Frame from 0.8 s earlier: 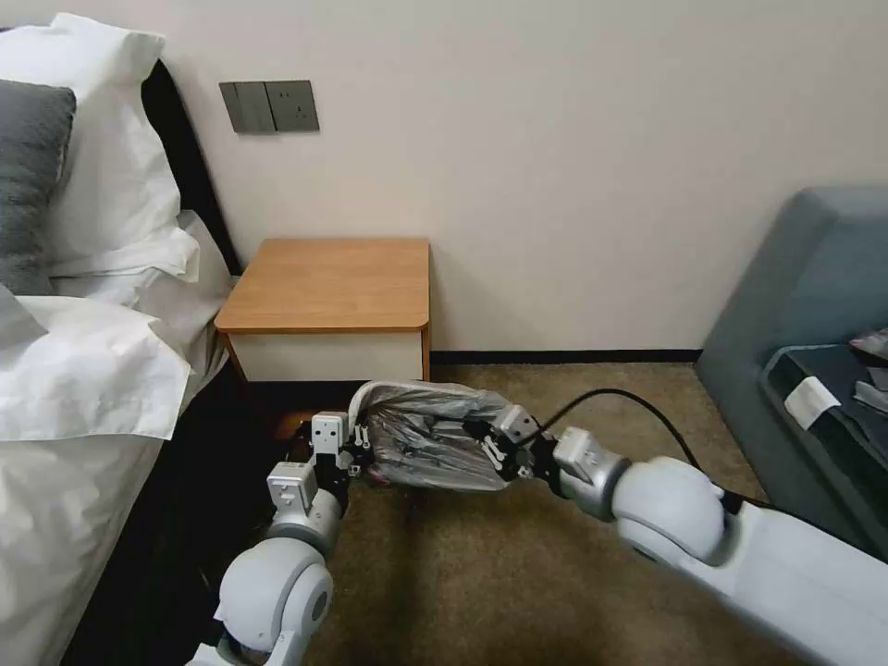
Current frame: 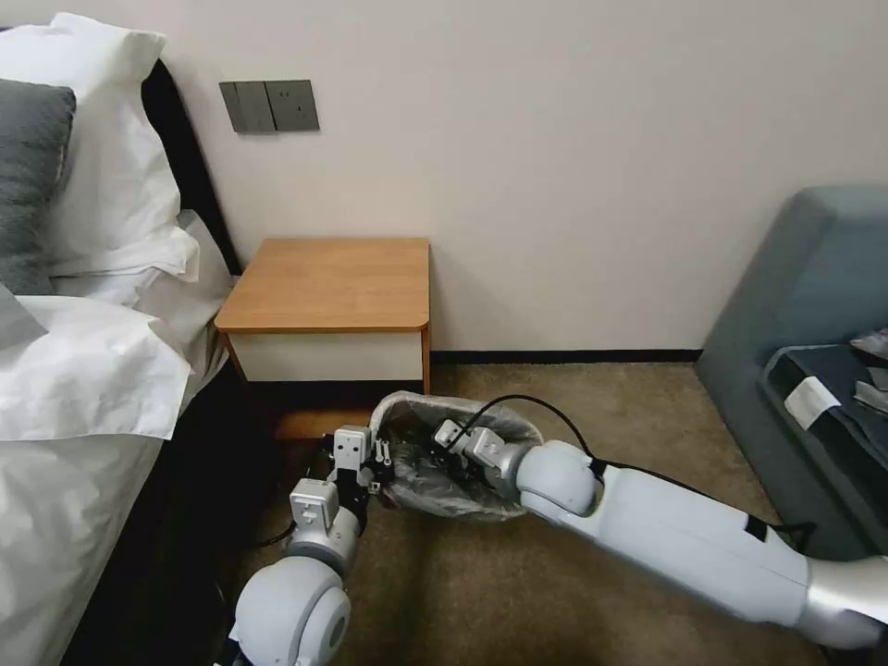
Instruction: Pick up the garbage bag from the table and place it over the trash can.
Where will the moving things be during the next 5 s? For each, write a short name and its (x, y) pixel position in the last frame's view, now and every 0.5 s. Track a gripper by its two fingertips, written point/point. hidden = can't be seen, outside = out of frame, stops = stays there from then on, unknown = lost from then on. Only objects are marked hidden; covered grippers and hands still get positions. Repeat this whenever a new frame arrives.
translucent gray garbage bag: (455, 456) (468, 459) (462, 450) (453, 475) (450, 495) (452, 502) (450, 498) stops
pale green trash can: (455, 458) (468, 461) (462, 452) (453, 477) (450, 499) (452, 508) stops
robot's left gripper: (385, 413)/(386, 413) (394, 417)/(395, 417) (380, 421)/(382, 421) (360, 453)/(361, 453) (378, 476)/(379, 475) (378, 494)/(384, 493) (367, 497)/(400, 488) (346, 491)/(399, 480) (313, 428)/(373, 432) (303, 433)/(363, 435) (303, 434)/(363, 435)
robot's right gripper: (426, 448)/(426, 448) (422, 447)/(422, 447) (473, 420)/(472, 420) (472, 370)/(461, 380) (563, 332)/(520, 338) (577, 333)/(526, 335) (570, 338)/(519, 342) (566, 351)/(515, 353) (574, 392)/(517, 397) (595, 415)/(535, 419) (594, 414)/(535, 418)

